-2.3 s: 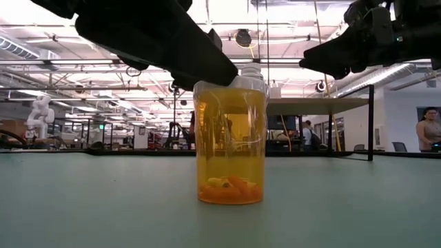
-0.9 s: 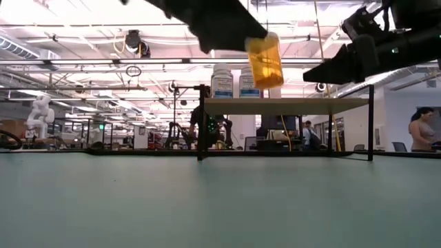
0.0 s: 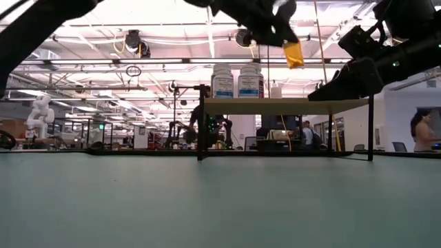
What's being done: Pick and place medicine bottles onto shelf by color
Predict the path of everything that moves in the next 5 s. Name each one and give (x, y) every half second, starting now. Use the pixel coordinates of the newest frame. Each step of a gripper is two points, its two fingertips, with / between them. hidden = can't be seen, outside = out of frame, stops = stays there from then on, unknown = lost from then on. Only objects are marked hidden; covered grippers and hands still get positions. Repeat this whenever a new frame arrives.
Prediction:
amber pill bottle: (293, 54) (277, 82) (277, 83) (284, 78) (290, 78) (296, 78) (303, 76) (308, 69) (301, 59) (288, 77) (282, 90)
robot's left gripper: (287, 43)/(297, 39) (274, 72)/(283, 70) (274, 76)/(283, 74) (281, 66)/(290, 64) (283, 69)/(291, 68) (291, 68)/(297, 68) (302, 60)/(308, 60) (306, 57)/(313, 54) (285, 34)/(299, 25) (253, 23)/(266, 16) (259, 47)/(271, 44)
robot's right gripper: (308, 97)/(308, 97) (307, 98)/(307, 98) (307, 98)/(307, 98) (307, 98)/(307, 98) (305, 93)/(306, 94) (308, 59)/(314, 60) (305, 68)/(309, 68) (303, 67)/(305, 68) (298, 54)/(301, 57) (276, 81)/(281, 82) (275, 90)/(280, 92)

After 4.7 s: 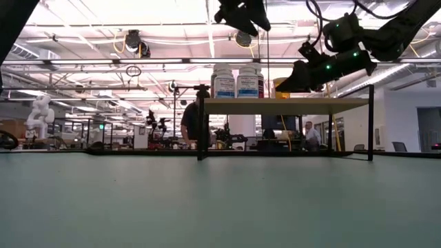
robot's left gripper: (256, 32)/(268, 27) (264, 44)/(276, 41) (249, 31)/(262, 19) (243, 40)/(254, 25) (235, 50)/(245, 43) outside outside outside outside (219, 20)/(225, 5) (229, 32)/(236, 16)
robot's right gripper: (275, 88)/(280, 90) (274, 88)/(280, 91) (285, 69)/(291, 75) (301, 53)/(296, 65) (316, 71)/(306, 80) (292, 24)/(293, 45) (328, 25)/(328, 45) (324, 37)/(315, 55) (350, 49)/(343, 68) (415, 50)/(418, 71) outside

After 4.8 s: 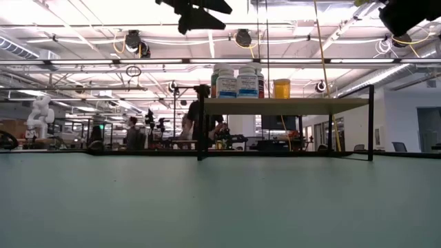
white bottle with blue label: hidden hidden hidden hidden hidden hidden (339, 65) (299, 56) (269, 44) (253, 26) (255, 22)
robot's left gripper: (225, 26)/(230, 12) (236, 40)/(243, 26) (239, 38)/(246, 25) (240, 37)/(246, 23) (240, 37)/(246, 23) (240, 38)/(246, 24) (239, 39)/(246, 24) (241, 36)/(248, 20) (246, 27)/outside (248, 48)/(256, 19) (253, 38)/(257, 24)
robot's right gripper: outside outside outside outside outside outside (326, 63)/(325, 67) (300, 56)/(297, 62) (277, 38)/(274, 46) (261, 16)/(257, 27) (261, 9)/(258, 23)

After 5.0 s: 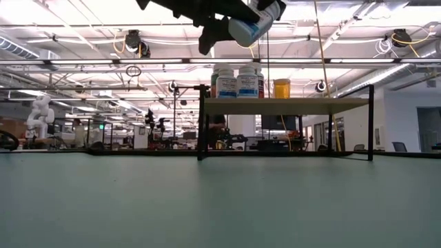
white bottle with blue label: (255, 22) (260, 2) hidden hidden hidden (285, 76) (286, 83) stops
robot's left gripper: (253, 38)/(257, 24) (265, 3)/outside outside outside (249, 48)/(263, 17) (247, 52)/(263, 17) (247, 52)/(263, 18) (247, 53)/(262, 19) (245, 55)/(261, 22) (245, 55)/(261, 22) (248, 50)/(262, 18)
robot's right gripper: (261, 9)/(258, 23) outside outside outside (282, 23)/(282, 32) (282, 74)/(283, 76) (283, 80)/(283, 82) (284, 79)/(285, 83) (297, 49)/(297, 57) (323, 39)/(318, 54) outside

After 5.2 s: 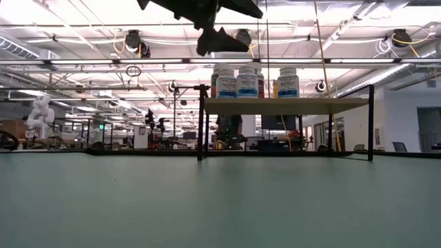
white bottle with red label: hidden hidden hidden hidden (322, 68) (316, 63) (306, 55) (295, 46) hidden hidden hidden
robot's left gripper: (249, 49)/(262, 17) (243, 56)/(256, 26) (243, 56)/(255, 25) (246, 52)/(259, 16) (280, 43)/outside (283, 65)/(299, 12) (284, 67)/(299, 21) (288, 52)/(294, 31) (291, 0)/outside outside outside
robot's right gripper: outside outside outside outside (392, 94)/(379, 108) (310, 60)/(306, 77) (292, 43)/(289, 61) (290, 39)/(288, 59) outside/(299, 13) outside outside

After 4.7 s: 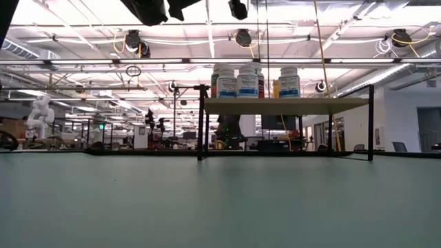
white bottle with red label: hidden hidden hidden (297, 24) (297, 75) (299, 90) stops
robot's left gripper: outside outside outside (283, 9)/outside (241, 29)/(246, 12) (232, 40)/(238, 26) (220, 29)/(225, 16) outside (192, 40)/(192, 39) (162, 43)/(162, 43) (151, 53)/(151, 52)
robot's right gripper: outside outside outside (295, 30)/(299, 33) (295, 80)/(299, 81) (296, 88)/(300, 90) (297, 72)/(305, 76) outside (330, 1)/(330, 1) outside (359, 11)/(359, 11)

